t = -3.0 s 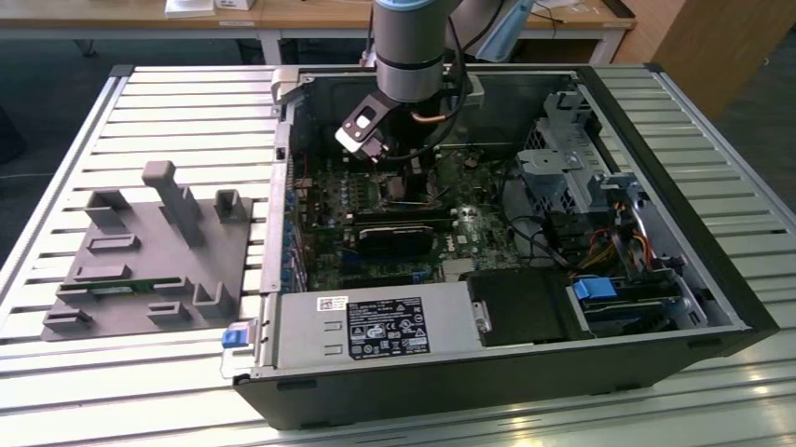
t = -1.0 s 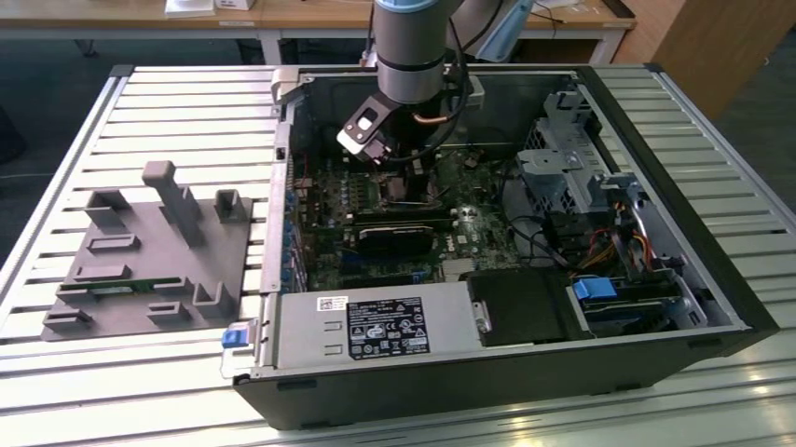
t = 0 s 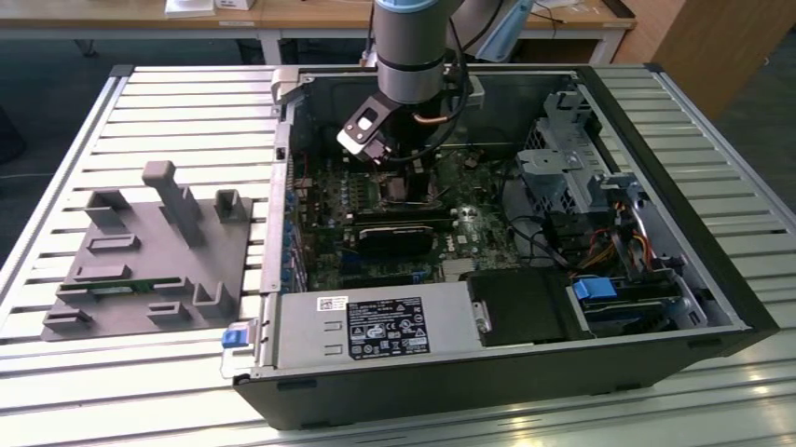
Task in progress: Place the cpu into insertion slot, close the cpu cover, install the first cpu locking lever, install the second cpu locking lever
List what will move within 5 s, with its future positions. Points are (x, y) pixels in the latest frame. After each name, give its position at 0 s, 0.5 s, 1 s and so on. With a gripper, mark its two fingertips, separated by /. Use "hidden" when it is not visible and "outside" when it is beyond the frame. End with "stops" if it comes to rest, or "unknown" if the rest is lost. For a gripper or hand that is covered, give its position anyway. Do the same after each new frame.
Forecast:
gripper: (411, 209)/(405, 183) (412, 209)/(405, 181) (412, 207)/(405, 179) (411, 202)/(406, 182) (410, 198)/(407, 186) (409, 192)/(408, 190) (409, 191)/(409, 191) (409, 191)/(409, 190) stops

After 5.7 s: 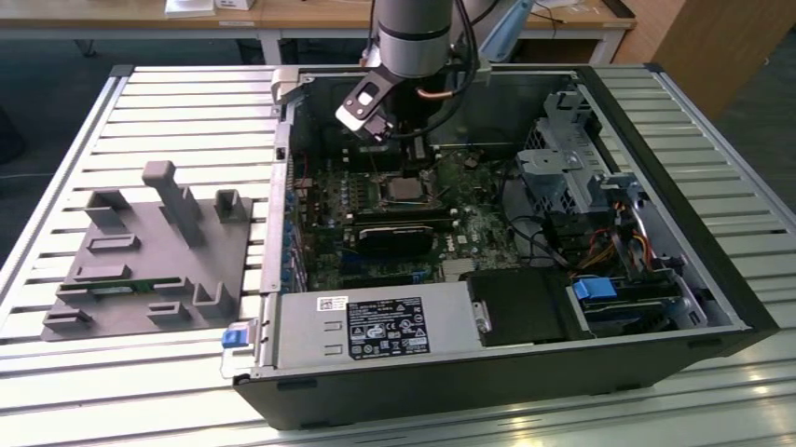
gripper: (410, 183)/(410, 183) (410, 186)/(410, 186) (410, 183)/(410, 182) (411, 175)/(411, 174) (416, 174)/(416, 173) (422, 169)/(422, 169) (432, 169)/(432, 168) (440, 168)/(440, 168) (444, 166)/(444, 166) (449, 166)/(449, 166) (452, 166)/(452, 165)

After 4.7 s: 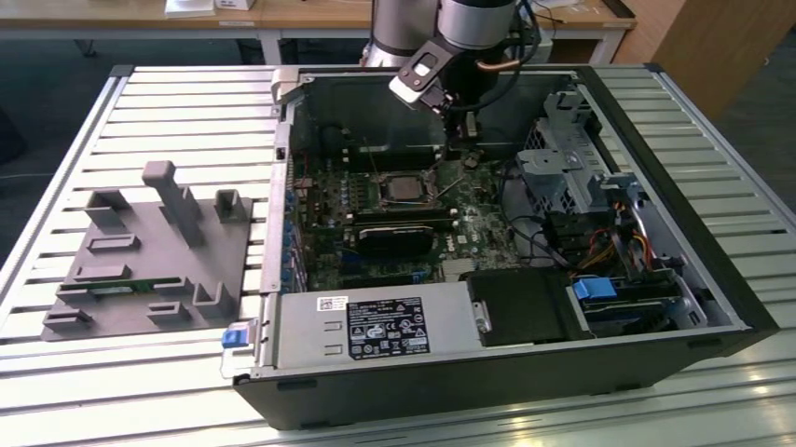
gripper: (450, 166)/(450, 166) (453, 166)/(453, 165) (457, 166)/(456, 165) (461, 166)/(460, 165) (466, 165)/(466, 165) (468, 165)/(468, 165) stops

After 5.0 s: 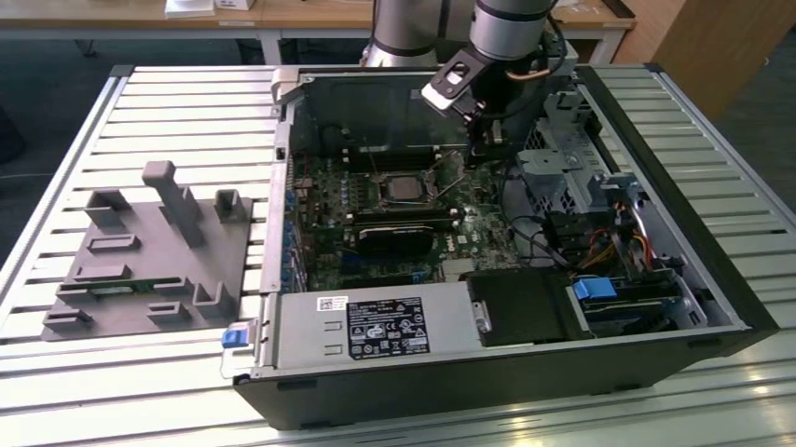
gripper: (472, 170)/(471, 170) (471, 170)/(471, 170) (468, 170)/(468, 170) (465, 171)/(465, 170) (462, 171)/(462, 170) (459, 171)/(459, 171) (457, 171)/(457, 171) (455, 171)/(455, 171) (452, 172)/(452, 171) stops

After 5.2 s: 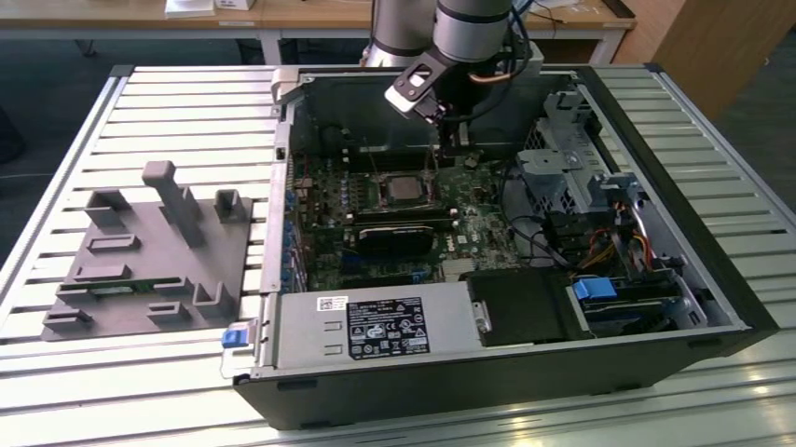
metal CPU socket cover: (429, 170) (414, 181) (405, 187) stops
gripper: (444, 172)/(444, 172) (440, 173)/(440, 173) (437, 174)/(437, 173) (434, 177)/(434, 177) (432, 181)/(432, 181) (422, 184)/(422, 183) (413, 185)/(413, 185) (411, 189)/(410, 189) (407, 192)/(407, 191) (401, 192)/(401, 192) (395, 192)/(395, 192)

